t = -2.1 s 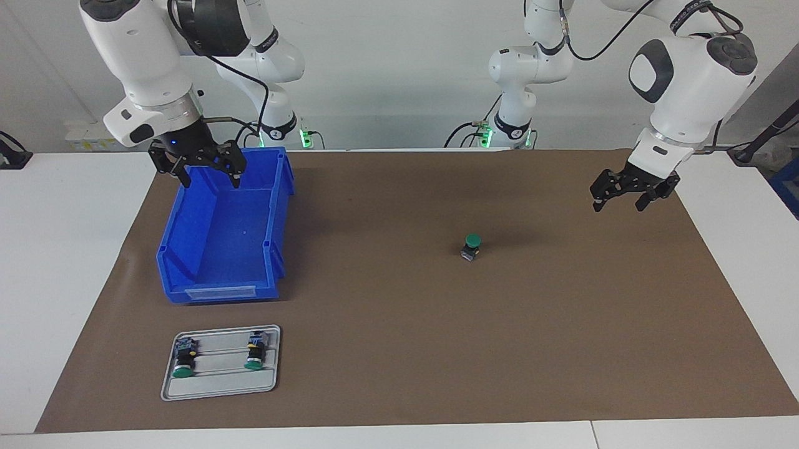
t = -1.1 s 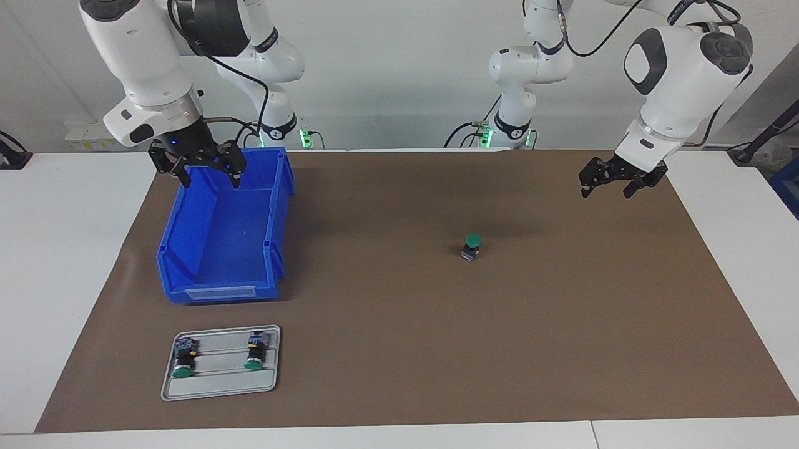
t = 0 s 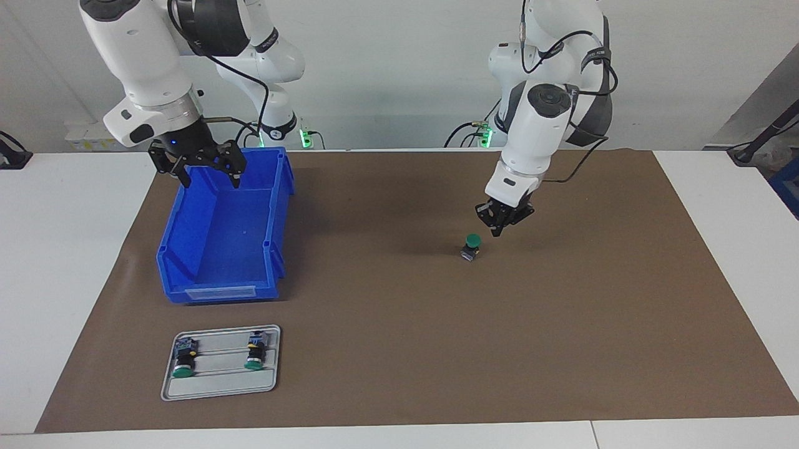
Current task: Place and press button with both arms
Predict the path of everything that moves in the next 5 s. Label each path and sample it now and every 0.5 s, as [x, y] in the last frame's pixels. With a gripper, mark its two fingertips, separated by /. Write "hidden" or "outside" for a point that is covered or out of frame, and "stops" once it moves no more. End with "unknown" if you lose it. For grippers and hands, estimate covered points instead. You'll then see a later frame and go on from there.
robot's left gripper: [495, 234]/[495, 234] [482, 242]/[482, 242] [475, 242]/[475, 242] [476, 244]/[476, 244] [484, 234]/[484, 234] [560, 214]/[560, 213] [573, 189]/[593, 189] [563, 184]/[604, 184] [561, 182]/[602, 183] [563, 181]/[605, 182] [568, 182]/[609, 182]
robot's right gripper: [190, 184]/[235, 184] [189, 184]/[234, 184] [189, 184]/[234, 184] [190, 184]/[235, 184] [197, 184]/[242, 184] [263, 184]/[305, 188] [338, 188]/[376, 195] [403, 196]/[438, 205] [432, 213]/[466, 223] [448, 238]/[481, 248] [452, 240]/[484, 250]

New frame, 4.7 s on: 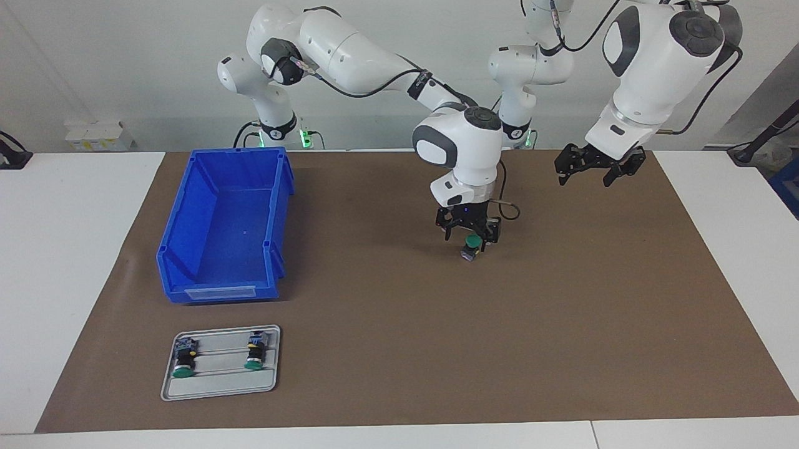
green push button: [471, 247] [471, 247] [471, 247] [470, 247] [470, 247] [469, 245] [427, 236] [353, 220] [280, 216] [236, 228] [228, 250]
robot's right gripper: [449, 239]/[482, 249] [450, 241]/[482, 250] [453, 240]/[485, 249] [456, 239]/[485, 247] [462, 242]/[479, 247] [464, 242]/[478, 245] [426, 234]/[441, 240] [347, 214]/[362, 219] [273, 206]/[290, 210] [221, 222]/[240, 221] [218, 252]/[235, 248]

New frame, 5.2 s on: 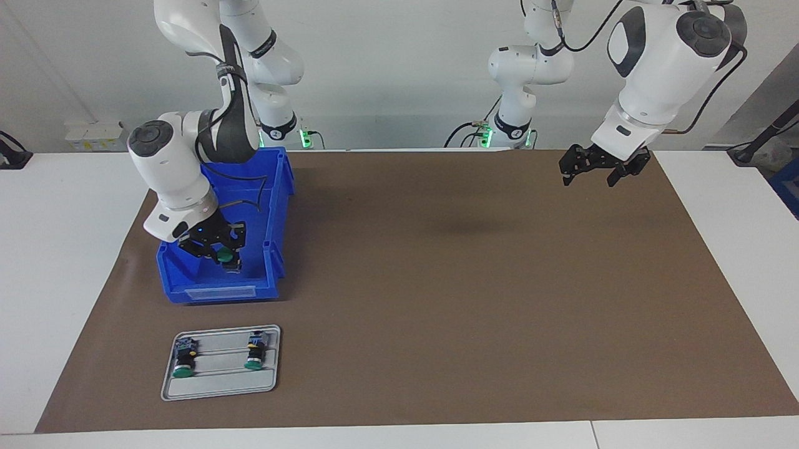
robot's right gripper: [219, 260]/[236, 256] [225, 275]/[241, 270] [215, 272]/[246, 267] [203, 240]/[241, 242] [199, 208]/[240, 212] [211, 194]/[255, 197] [202, 178]/[247, 182] [191, 174]/[235, 178] stops

